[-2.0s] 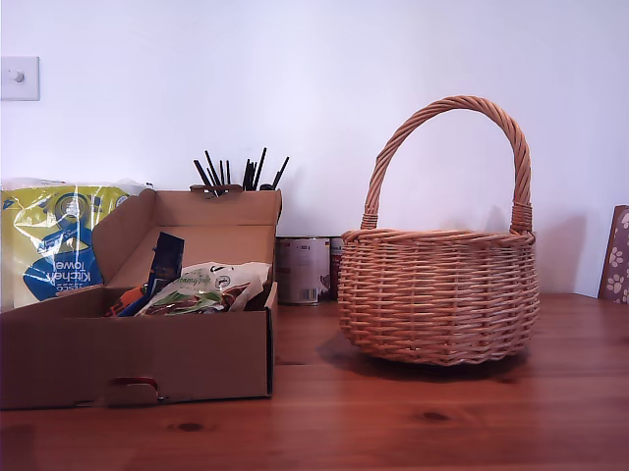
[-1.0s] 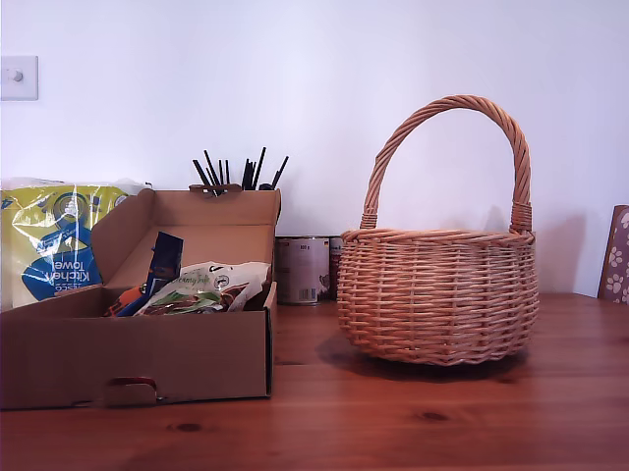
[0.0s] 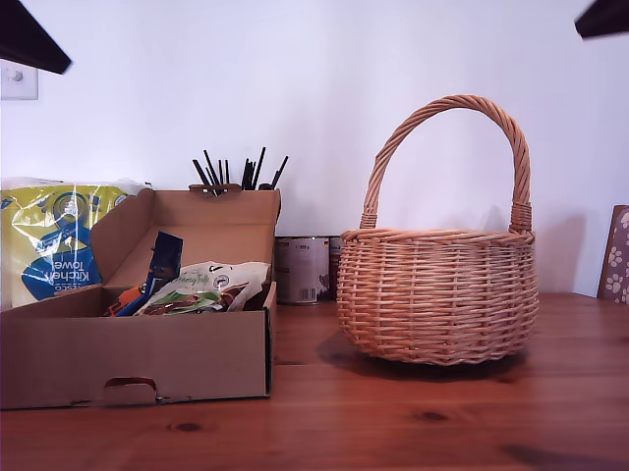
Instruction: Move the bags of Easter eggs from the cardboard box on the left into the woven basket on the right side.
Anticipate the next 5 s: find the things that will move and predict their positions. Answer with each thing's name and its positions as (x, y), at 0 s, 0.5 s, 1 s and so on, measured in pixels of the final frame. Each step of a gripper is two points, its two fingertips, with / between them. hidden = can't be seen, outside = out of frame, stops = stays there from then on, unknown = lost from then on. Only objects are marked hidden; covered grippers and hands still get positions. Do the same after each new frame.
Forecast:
blue and green Easter egg bag: (148, 286) (148, 286) (148, 286) (148, 286) (144, 287) (134, 288) (134, 233) (195, 132) (356, 70) (386, 138) (417, 207)
left gripper: (65, 70)/(69, 67) (104, 134)/(126, 137) (143, 199)/(183, 208) (150, 246)/(197, 253) (139, 278)/(168, 281) (135, 292)/(150, 294) (141, 231)/(150, 231) (199, 121)/(206, 118) (348, 50)/(356, 46) (379, 124)/(387, 121) (410, 198)/(418, 196)
right gripper: (576, 25)/(582, 36) (563, 48)/(570, 60) (549, 72)/(558, 84) (552, 76)/(561, 88) (552, 76)/(561, 89) (553, 77)/(562, 90) (554, 79)/(563, 91) (554, 80)/(563, 92) stops

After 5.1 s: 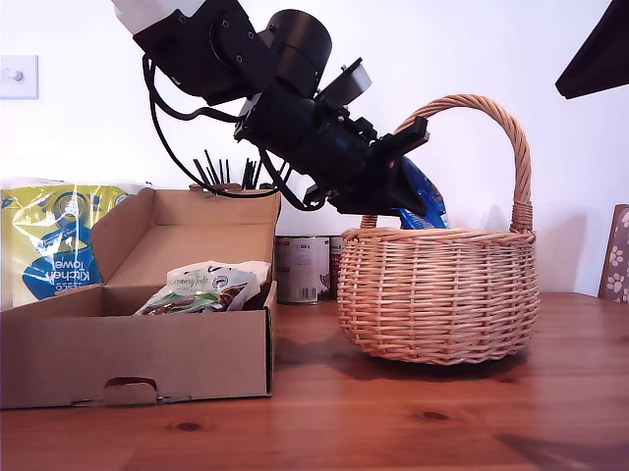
blue and green Easter egg bag: (423, 221) (441, 252) (449, 264) stops
white Galaxy egg bag: (192, 308) (192, 308) (192, 308) (192, 308) (192, 308) (192, 308) (190, 309) (186, 320) (180, 322) (175, 302) (248, 193)
left gripper: (416, 213)/(425, 211) (416, 177)/(427, 173) (354, 156)/(364, 152) (252, 145)/(259, 142) (149, 134)/(154, 132) (166, 160)/(174, 157) (194, 234)/(191, 249) (195, 289)/(187, 317) (186, 312)/(181, 328) (184, 297)/(181, 303) (253, 174)/(250, 180)
right gripper: (556, 84)/(565, 97) (556, 84)/(565, 97) (557, 85)/(565, 97) (557, 86)/(566, 98) (557, 86)/(566, 98) (557, 85)/(565, 98) (560, 90)/(569, 103) (563, 96)/(572, 109) stops

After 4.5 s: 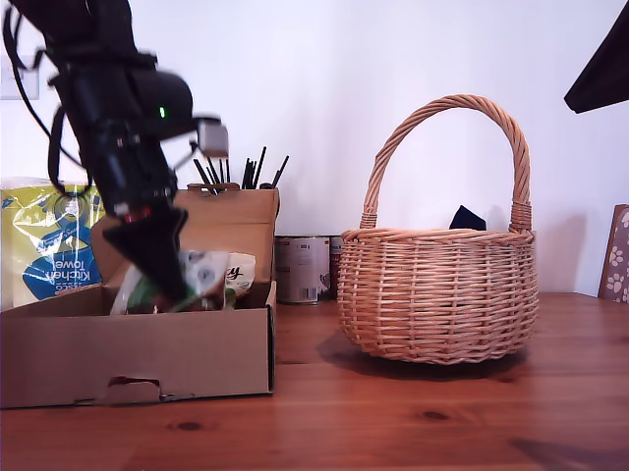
blue and green Easter egg bag: (453, 265) (453, 265) (453, 265) (453, 265) (463, 270) (476, 277) stops
white Galaxy egg bag: (174, 299) (256, 181) (356, 160) (420, 201) (410, 247) (410, 258) stops
left gripper: (184, 293)/(181, 299) (260, 161)/(257, 166) (357, 139)/(355, 146) (423, 183)/(420, 190) (419, 226)/(418, 233) (414, 197)/(435, 205) (342, 110)/(353, 108) (234, 231)/(240, 232) (211, 226)/(214, 227) (183, 207)/(186, 209) (188, 219)/(190, 221)

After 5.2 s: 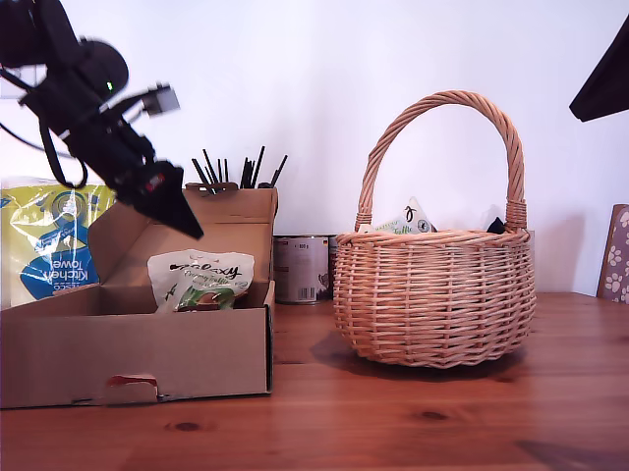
white Galaxy egg bag: (202, 297) (202, 295) (201, 291) (198, 290) (198, 279) (206, 217) (275, 156) (429, 153) (440, 188) (421, 223) (414, 228)
left gripper: (199, 234)/(200, 236) (196, 254)/(202, 260) (199, 273)/(207, 282) (207, 295)/(211, 305) (210, 296)/(208, 304) (220, 227)/(217, 233) (289, 161)/(286, 168) (440, 158)/(437, 164) (456, 199)/(453, 207) (439, 239)/(444, 249) (421, 249)/(441, 260)
right gripper: (570, 107)/(580, 120) (557, 105)/(568, 118) (539, 105)/(550, 118) (525, 109)/(537, 125) (526, 115)/(539, 131) (526, 116)/(539, 131) stops

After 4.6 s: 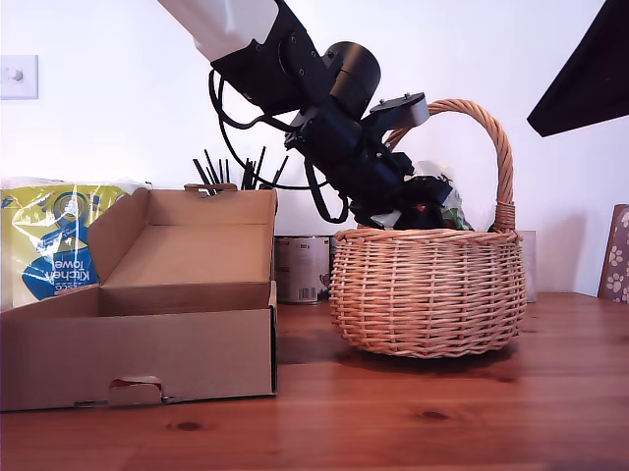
left gripper: (435, 238)/(450, 248) (418, 251)/(439, 263) (372, 217)/(389, 225) (326, 184)/(338, 188) (280, 150)/(288, 150) (245, 202)/(252, 203) (215, 270)/(220, 272) (203, 324)/(210, 336) (207, 339)/(208, 348) (212, 297)/(212, 305) (217, 254)/(215, 261)
right gripper: (528, 120)/(541, 135) (528, 120)/(541, 135) (519, 108)/(531, 123) (509, 96)/(521, 111) (500, 84)/(511, 99) (503, 88)/(514, 103) (505, 91)/(517, 107) (514, 103)/(526, 119) stops

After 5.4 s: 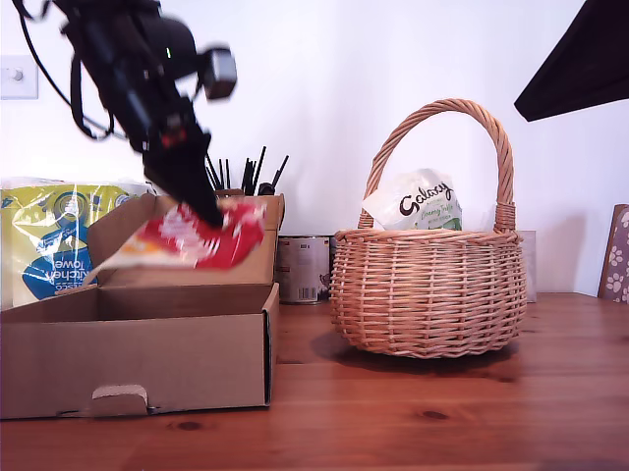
white Galaxy egg bag: (415, 225) (413, 232) (411, 240) hidden hidden hidden hidden hidden hidden hidden hidden
red Maltesers bag: (189, 238) (287, 213) (384, 188) (413, 198) (425, 216) (437, 235) (442, 238) stops
left gripper: (221, 220)/(218, 226) (306, 192)/(305, 198) (390, 164)/(392, 169) (404, 176)/(415, 181) (401, 199)/(420, 202) (398, 221)/(426, 223) (338, 175)/(358, 174) (263, 112)/(270, 108) (131, 111)/(138, 107) outside outside
right gripper: (515, 105)/(527, 121) (517, 108)/(529, 123) (519, 110)/(532, 126) (520, 111)/(533, 127) (520, 111)/(533, 127) (520, 111)/(533, 127) (536, 87)/(545, 101) (555, 58)/(561, 69) outside outside outside

